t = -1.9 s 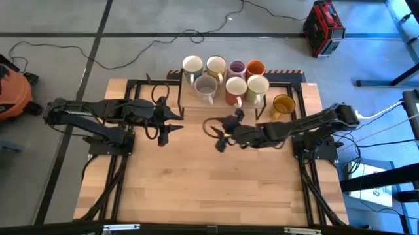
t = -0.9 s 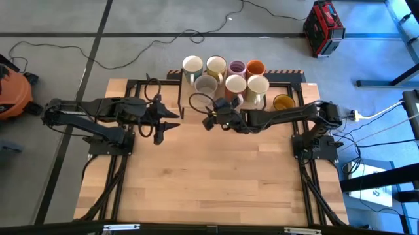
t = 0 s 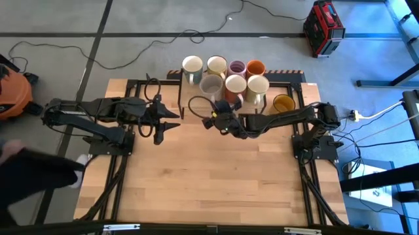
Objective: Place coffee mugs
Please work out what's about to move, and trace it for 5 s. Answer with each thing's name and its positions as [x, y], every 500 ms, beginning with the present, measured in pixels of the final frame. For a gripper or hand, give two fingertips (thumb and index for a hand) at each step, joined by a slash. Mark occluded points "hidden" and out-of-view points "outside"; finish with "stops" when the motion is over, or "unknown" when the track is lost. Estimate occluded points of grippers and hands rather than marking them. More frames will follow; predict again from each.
hand on the left: [20, 143]/[22, 148] [65, 95]/[70, 99] [70, 47]/[77, 48] [72, 19]/[81, 18] outside outside outside outside outside outside outside
robot's right gripper: [211, 102]/[213, 102] [212, 107]/[214, 106] [211, 107]/[217, 104] [222, 128]/[226, 122] [259, 132]/[266, 127] [272, 129]/[279, 129] [272, 118]/[282, 120] [272, 118]/[279, 120] [272, 117]/[277, 118] [273, 119]/[274, 119] [270, 123]/[270, 123]

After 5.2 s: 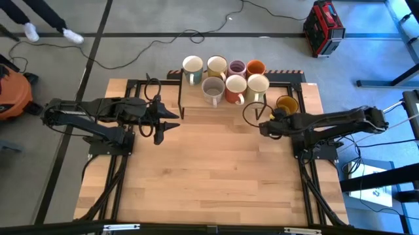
yellow mug: [285, 108] [285, 108] hidden hidden [284, 108] hidden hidden hidden [278, 114] [266, 131] [238, 140]
hand on the right: outside outside outside outside outside [72, 43]/[74, 52] [48, 33]/[50, 40] outside outside outside outside
robot's left gripper: [179, 118]/[180, 124] [179, 118]/[180, 124] [180, 117]/[181, 124] [180, 117]/[181, 124] [180, 117]/[181, 124] [180, 117]/[181, 124] [180, 117]/[181, 123] [180, 117]/[181, 124] [180, 117]/[181, 123] [180, 117]/[181, 124] [177, 127]/[177, 133]
robot's right gripper: [271, 122]/[271, 122] [282, 118]/[289, 114] [283, 114]/[288, 108] [281, 116]/[286, 109] [286, 118]/[289, 112] [281, 116]/[284, 110] [280, 116]/[283, 111] [281, 116]/[281, 115] [283, 117]/[283, 117] [272, 137]/[272, 137] [237, 157]/[237, 157]

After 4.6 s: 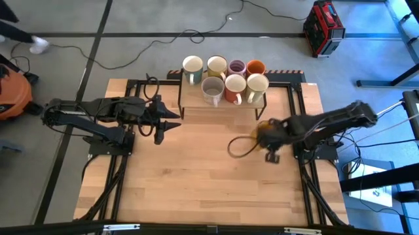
yellow mug: [263, 134] [232, 142] [212, 148] [210, 149] [209, 150] [209, 150] [209, 150] [209, 149] [205, 151] [195, 134] [188, 111]
robot's left gripper: [180, 117]/[181, 124] [176, 129]/[176, 136] [171, 140]/[170, 146] [170, 142]/[169, 149] [170, 142]/[169, 148] [170, 141]/[170, 148] [170, 141]/[170, 148] [170, 141]/[170, 148] [170, 141]/[170, 148] [165, 138]/[165, 144] [162, 133]/[161, 140]
robot's right gripper: [266, 143]/[266, 143] [230, 158]/[230, 158] [216, 159]/[216, 159] [214, 160]/[213, 156] [216, 179]/[217, 169] [214, 182]/[219, 174] [209, 169]/[213, 163] [202, 169]/[205, 164] [202, 171]/[202, 170] [186, 155]/[186, 154] [180, 129]/[181, 128]

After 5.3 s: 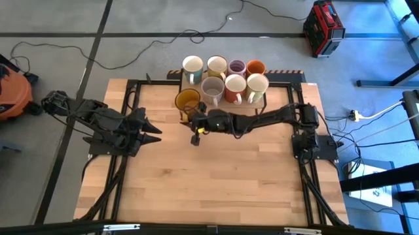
yellow mug: [189, 103] [190, 99] [191, 97] stops
robot's right gripper: [180, 121]/[181, 120] [182, 116]/[182, 115] [182, 114]/[182, 113] [179, 111]/[180, 110] [181, 109]/[182, 106] [180, 112]/[183, 107] [183, 113]/[186, 107] [189, 112]/[192, 106] [196, 119]/[198, 114] [216, 141]/[216, 140] [235, 139]/[234, 138]

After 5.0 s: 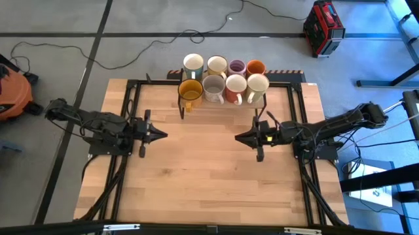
hand on the left: outside outside outside outside outside outside outside outside [59, 27]/[56, 32] [68, 30]/[64, 35] [45, 50]/[43, 56]
hand on the right: outside outside outside outside outside outside outside outside outside [126, 29]/[130, 32] [97, 55]/[101, 59]
robot's right gripper: [235, 139]/[234, 138] [253, 140]/[253, 139] [260, 141]/[259, 140] [261, 142]/[261, 141] stops

